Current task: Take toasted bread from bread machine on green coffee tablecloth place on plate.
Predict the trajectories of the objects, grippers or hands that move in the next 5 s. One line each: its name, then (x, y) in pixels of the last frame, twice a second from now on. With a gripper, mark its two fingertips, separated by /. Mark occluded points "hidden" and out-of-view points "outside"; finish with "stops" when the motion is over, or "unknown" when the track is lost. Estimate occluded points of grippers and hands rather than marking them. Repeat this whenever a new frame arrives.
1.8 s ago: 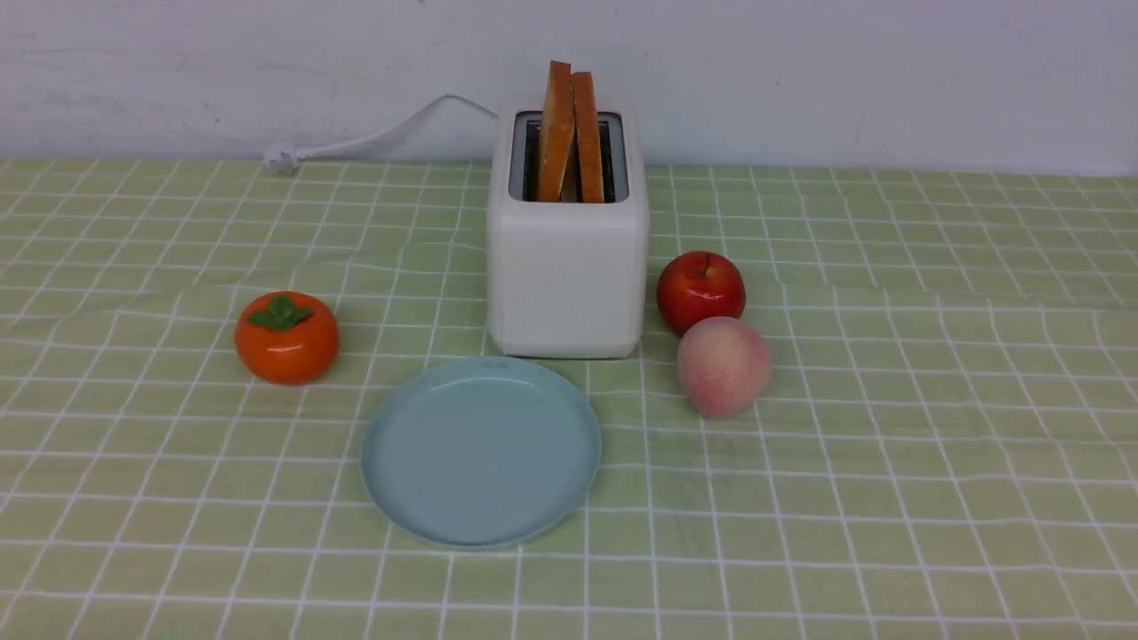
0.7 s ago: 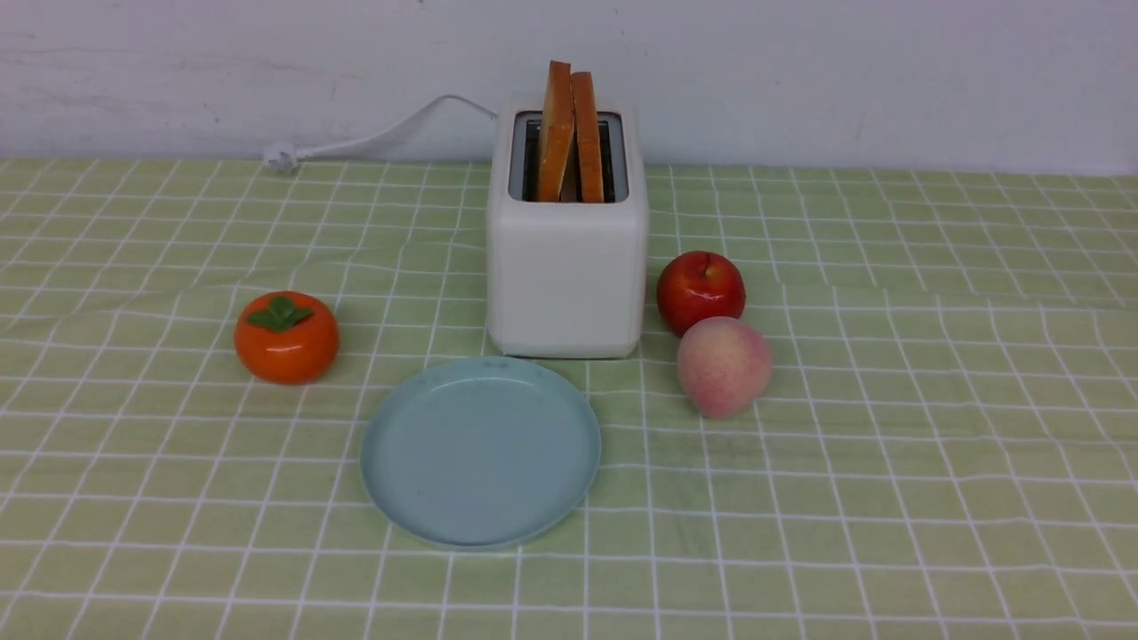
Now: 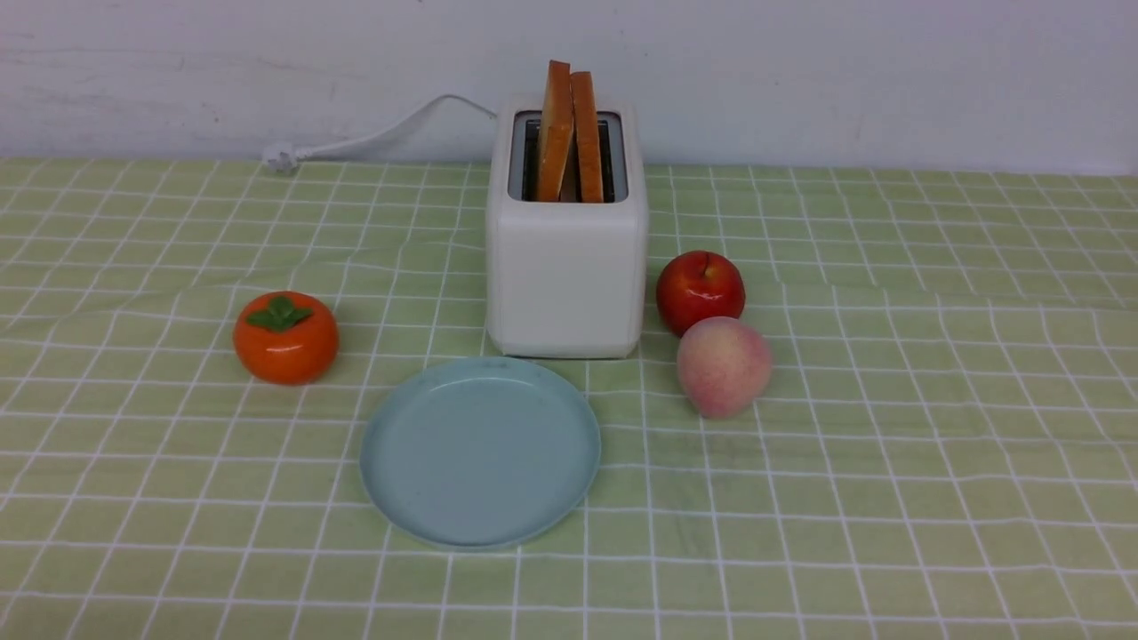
toasted bread slice: (555, 146) (555, 146) (555, 146) (555, 146) (555, 146) (553, 144) (549, 141) (547, 99) (514, 195) (489, 418) (504, 416)
robot's left gripper: outside outside (343, 296)/(343, 296) (534, 179)/(572, 184) (539, 147)/(590, 156) (528, 145)/(570, 153) (549, 121)/(583, 124) (554, 25)/(570, 24) (516, 117)/(535, 117) (481, 352)/(496, 349) (482, 373)/(495, 366)

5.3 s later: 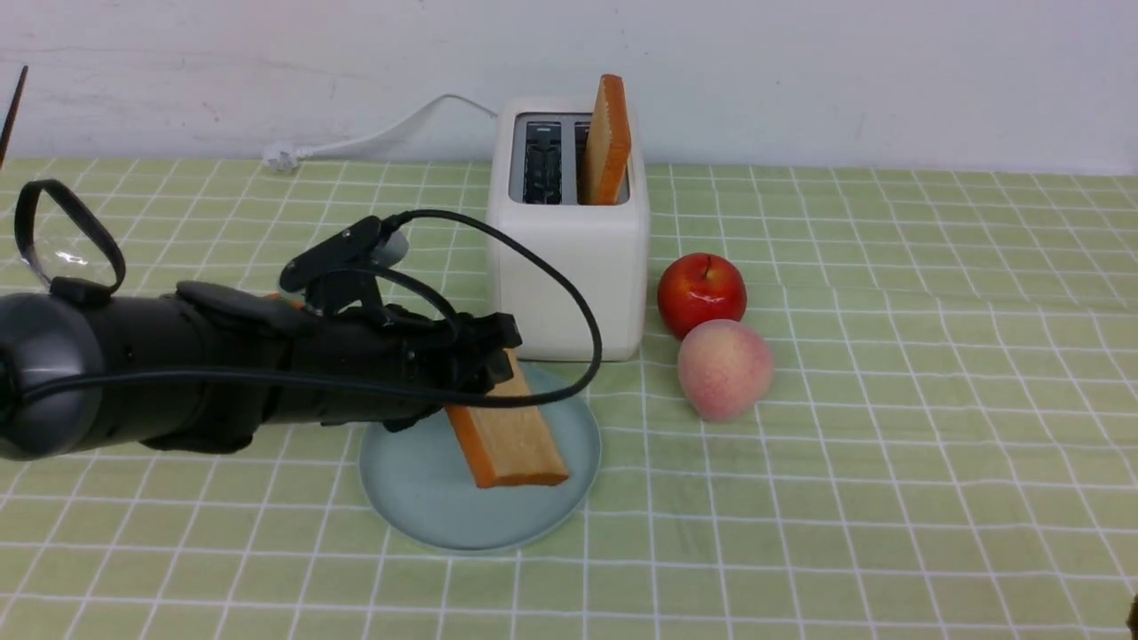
toasted bread slice: (501, 416) (487, 430) (461, 457) stops
toasted bread slice: (606, 153) (606, 153) (606, 153) (606, 153) (606, 153) (606, 153) (605, 142) (658, 84) (457, 377) (461, 416) (494, 433)
robot's left gripper: (463, 382)/(504, 363) (394, 370)/(472, 343) (402, 300)/(402, 300) (232, 559)/(232, 559) (124, 594)/(124, 594) (120, 585)/(120, 585) (120, 584)/(120, 584) (121, 584)/(121, 584) (124, 590)/(124, 590) (135, 612)/(136, 612) outside
robot's right gripper: outside outside (1024, 572)/(1026, 571) (780, 330)/(782, 329) (602, 132)/(650, 130) (600, 132)/(640, 129) (615, 104)/(632, 103) (675, 9)/(695, 7) (493, 283)/(505, 286) (482, 340)/(502, 345) (565, 344)/(601, 338)

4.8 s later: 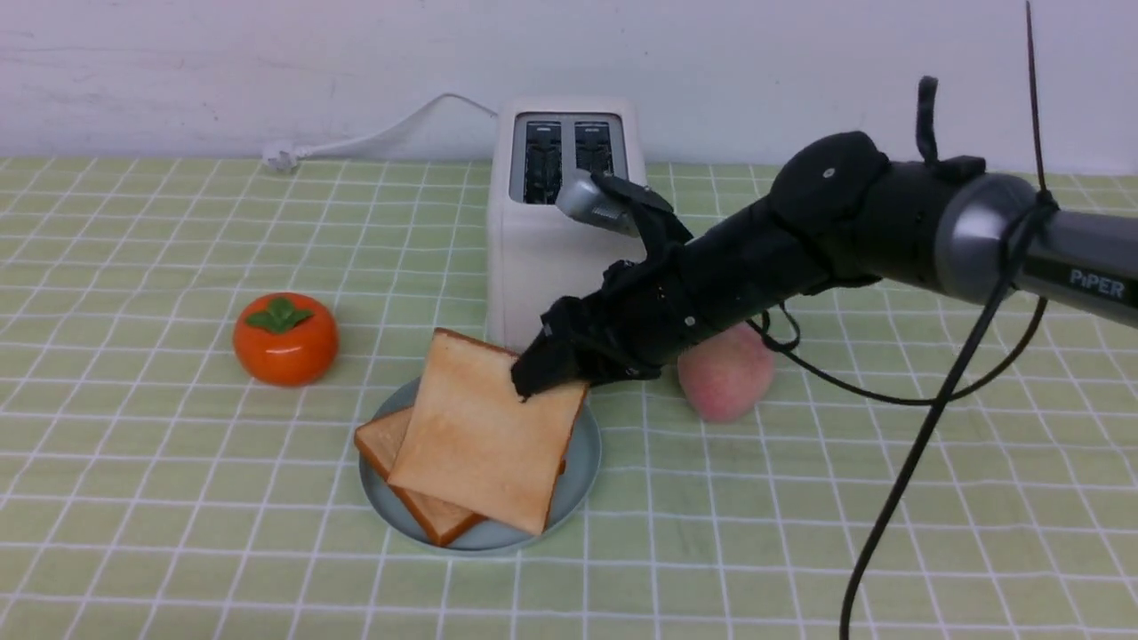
robot's left gripper: outside outside outside outside outside outside outside outside (40, 629)/(40, 629) outside outside
robot's right gripper: (518, 380)/(556, 380) (692, 272)/(716, 264) outside outside outside outside stops

